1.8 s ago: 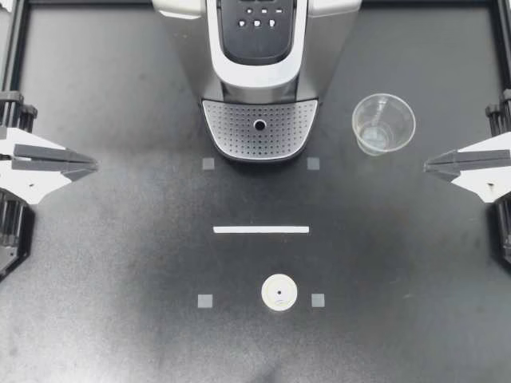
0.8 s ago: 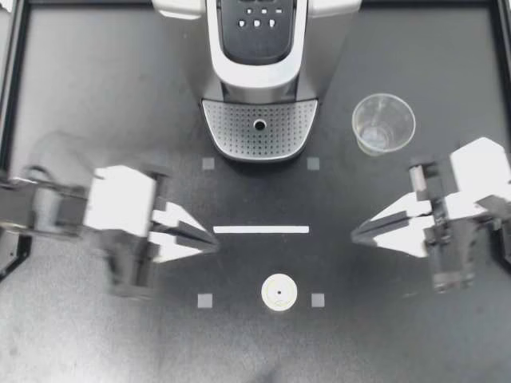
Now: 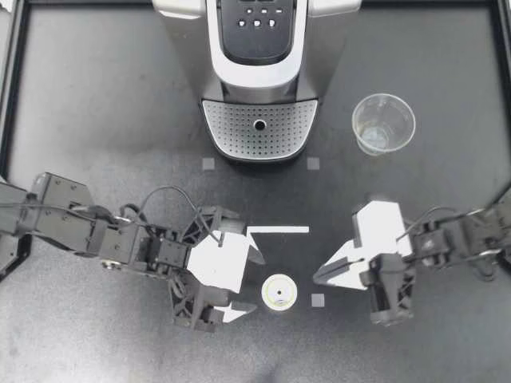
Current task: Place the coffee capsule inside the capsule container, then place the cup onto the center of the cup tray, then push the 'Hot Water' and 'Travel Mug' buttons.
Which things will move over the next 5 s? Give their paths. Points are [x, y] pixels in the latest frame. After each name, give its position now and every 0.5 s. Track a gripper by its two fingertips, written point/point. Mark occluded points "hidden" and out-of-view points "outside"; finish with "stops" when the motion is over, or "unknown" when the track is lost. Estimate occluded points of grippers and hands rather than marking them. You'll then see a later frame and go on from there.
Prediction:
white coffee capsule: [279, 293] [279, 293] [279, 293] [279, 293] [279, 292] [278, 290] [267, 286] [257, 282] stops
robot's left gripper: [267, 258]/[254, 316] [274, 263]/[263, 319] [280, 266]/[269, 321] [287, 268]/[276, 323] [293, 269]/[282, 324] [290, 278]/[282, 315] [277, 272]/[270, 311] [261, 266]/[253, 306] stops
robot's right gripper: [321, 277]/[321, 272] [308, 285]/[307, 280] [303, 293]/[303, 288] [301, 295]/[300, 291] [300, 296]/[299, 291] [299, 296]/[299, 292] [310, 227]/[310, 223] [299, 113]/[300, 110] [297, 88]/[298, 84] [296, 67]/[298, 64] [310, 18]/[312, 15]

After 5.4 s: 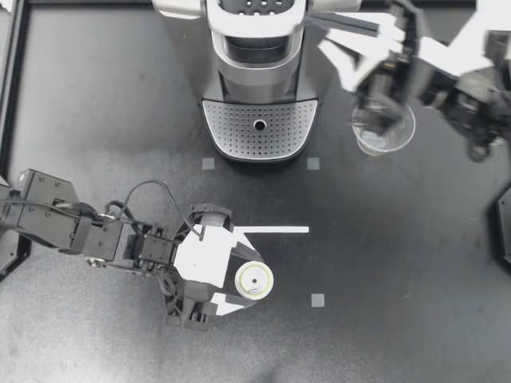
white coffee capsule: [254, 281] [254, 281] [255, 281] [255, 279] [257, 274] [258, 242] [256, 162] [252, 97] [251, 81] [254, 81] [256, 75]
silver and black coffee machine lid: [256, 30] [256, 29] [256, 27] [256, 22] [257, 11] [257, 5] stops
robot's left gripper: [263, 266]/[255, 306] [264, 266]/[256, 306] [264, 266]/[256, 306] [265, 265]/[256, 306] [266, 259]/[257, 300] [271, 240]/[263, 283] [264, 136]/[252, 183] [257, 63]/[254, 114] [252, 60]/[252, 108] [257, 58]/[256, 105] [259, 49]/[257, 113]
robot's right gripper: [312, 20]/[313, 16] [314, 54]/[316, 50] [293, 44]/[294, 40] outside outside outside outside outside stops

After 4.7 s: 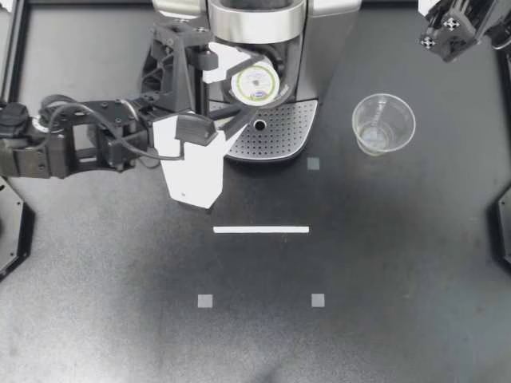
white coffee capsule: [255, 81] [257, 70] [257, 70] [257, 70] [257, 70] [256, 65] hidden hidden hidden hidden hidden
silver and black coffee machine lid: [257, 5] [257, 5] [257, 5] [257, 5] [257, 5] [255, 8] [255, 22] [255, 36] [255, 44] stops
robot's left gripper: [260, 58]/[258, 108] [258, 46]/[256, 111] [236, 76]/[242, 146] [195, 151]/[194, 202] [190, 171]/[188, 207] [189, 170]/[187, 206] [181, 167]/[180, 204] [181, 167]/[179, 203] [181, 167]/[179, 204] [184, 168]/[183, 203] [184, 171]/[183, 205]
robot's right gripper: outside outside outside outside outside outside outside outside [301, 12]/[303, 9] [399, 88]/[401, 87] [431, 112]/[437, 112]

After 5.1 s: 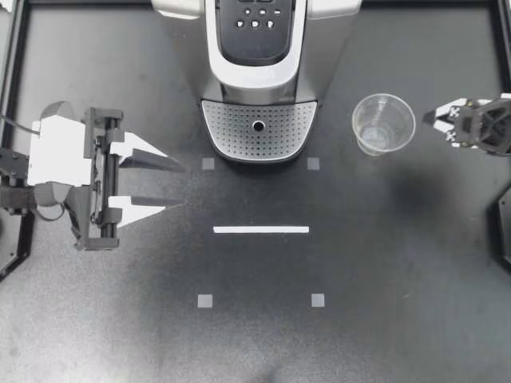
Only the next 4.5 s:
clear plastic cup: [382, 125] [382, 125] [382, 125] [382, 128] [350, 125] [310, 119] [273, 113] [266, 112] stops
robot's left gripper: [183, 171]/[182, 206] [183, 173]/[181, 206] [182, 172]/[181, 206] [182, 173]/[181, 206] [182, 173]/[181, 207] [180, 175]/[179, 208] [180, 175]/[179, 208] [174, 175]/[173, 208] [169, 173]/[168, 207] [169, 171]/[168, 205]
robot's right gripper: [428, 115]/[438, 116] [417, 125]/[436, 126] [411, 125]/[430, 125] [411, 124]/[421, 125] [403, 124]/[406, 124] [345, 112]/[347, 112] [304, 101]/[306, 101] [297, 100]/[302, 101] [287, 98]/[307, 102] [312, 111]/[330, 110]

